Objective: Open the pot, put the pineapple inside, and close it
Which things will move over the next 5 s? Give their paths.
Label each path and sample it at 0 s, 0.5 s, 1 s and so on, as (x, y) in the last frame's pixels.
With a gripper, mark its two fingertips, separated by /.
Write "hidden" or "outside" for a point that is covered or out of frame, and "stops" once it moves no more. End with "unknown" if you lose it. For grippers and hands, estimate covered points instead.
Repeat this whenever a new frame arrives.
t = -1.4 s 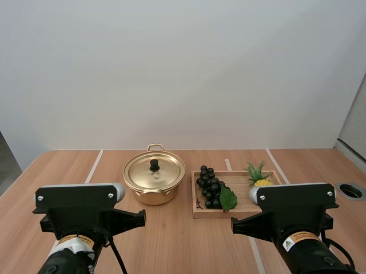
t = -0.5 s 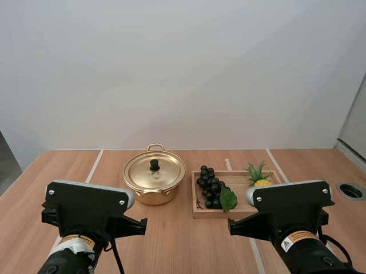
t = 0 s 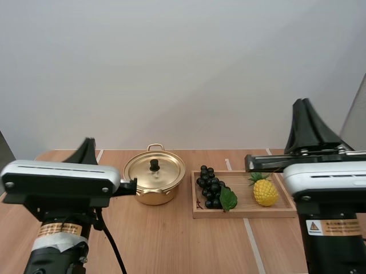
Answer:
robot's left gripper: (88, 138)/(88, 138) (13, 55)/(13, 55) outside (83, 1)/(83, 1) (124, 108)/(124, 108) (130, 132)/(130, 132) (139, 144)/(142, 145) (139, 151)/(157, 157) (150, 155)/(167, 164) (146, 161)/(162, 171) (148, 161)/(164, 171)
robot's right gripper: (307, 101)/(307, 101) outside outside (292, 56)/(292, 56) (290, 104)/(290, 104) (289, 105)/(289, 105) (282, 131)/(282, 131) (281, 135)/(281, 135) stops

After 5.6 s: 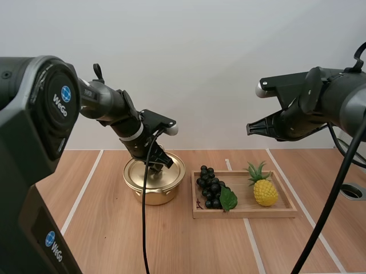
gold pot lid with black knob: (154, 170) (154, 103) (144, 0) hidden hidden hidden hidden hidden hidden hidden hidden
yellow toy pineapple: (263, 187) (263, 187) (263, 187) (263, 187) (263, 187) (262, 187) (261, 187) (262, 187) (256, 180) (228, 145) (199, 110)
robot's left gripper: (154, 165)/(162, 169) (154, 92)/(162, 97) outside outside outside outside outside outside outside outside outside
robot's right gripper: (278, 134)/(278, 134) (272, 141)/(272, 141) (265, 161)/(265, 161) (251, 166)/(278, 164) (251, 176)/(278, 174) (249, 192)/(275, 190) (250, 195)/(276, 193) (251, 194)/(275, 191) (251, 191)/(274, 189) (253, 127)/(278, 124) (204, 106)/(227, 100)

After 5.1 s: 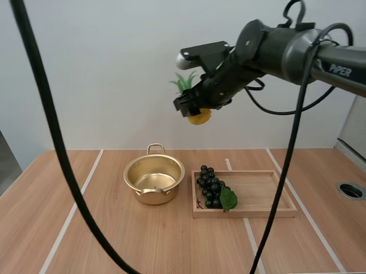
yellow toy pineapple: (193, 103) (169, 135) (164, 154) (159, 170) (156, 177) (157, 179) stops
robot's right gripper: (184, 111)/(207, 105) (161, 145)/(180, 136) (156, 164)/(175, 157) (152, 177)/(170, 170) (147, 187)/(164, 177) (150, 190)/(167, 180) (149, 188)/(167, 177) (147, 171)/(166, 160) (154, 128)/(175, 114) (232, 71)/(250, 64) (296, 44)/(296, 44)

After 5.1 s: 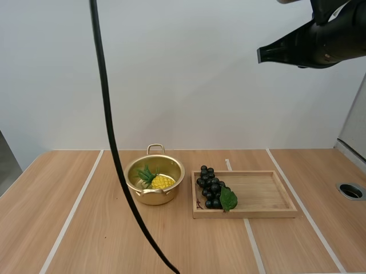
gold pot lid with black knob: hidden (148, 34) (147, 114) (148, 147) (150, 157) (152, 166) (153, 168) stops
robot's left gripper: outside (145, 34)/(155, 38) (144, 105)/(153, 109) (147, 142)/(155, 145) (148, 156)/(156, 159) (150, 159)/(158, 161) (152, 162)/(159, 165) (149, 161)/(163, 167) (145, 144)/(165, 153) (143, 70)/(155, 78) (122, 37)/(122, 37)
robot's right gripper: (296, 52)/(296, 52) (285, 94)/(285, 94) (278, 122)/(278, 122) (278, 124)/(278, 124) (278, 124)/(278, 124) (278, 124)/(278, 124) (278, 124)/(278, 124) (278, 124)/(278, 124) (278, 124)/(278, 124) (278, 120)/(278, 120) (281, 108)/(281, 108)

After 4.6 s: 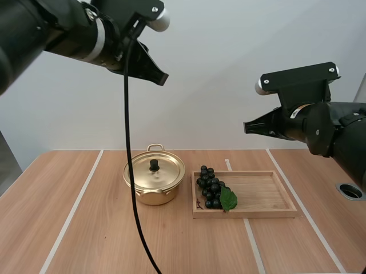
robot's left gripper: (145, 61)/(148, 62) (110, 39)/(111, 39) (75, 72)/(75, 73) (76, 132)/(77, 132) (103, 168)/(103, 168) (115, 178)/(115, 178) (118, 185)/(118, 185) (119, 198)/(119, 198) (119, 199)/(120, 199) (118, 198)/(118, 198) (117, 198)/(117, 198)
robot's right gripper: (278, 118)/(278, 118) (283, 110)/(283, 110) (281, 109)/(281, 109) (256, 123)/(256, 123) (251, 152)/(251, 152) (254, 154)/(254, 154) (260, 183)/(260, 183) (262, 179)/(262, 179) (260, 189)/(260, 189) (257, 205)/(257, 205) (257, 205)/(257, 205)

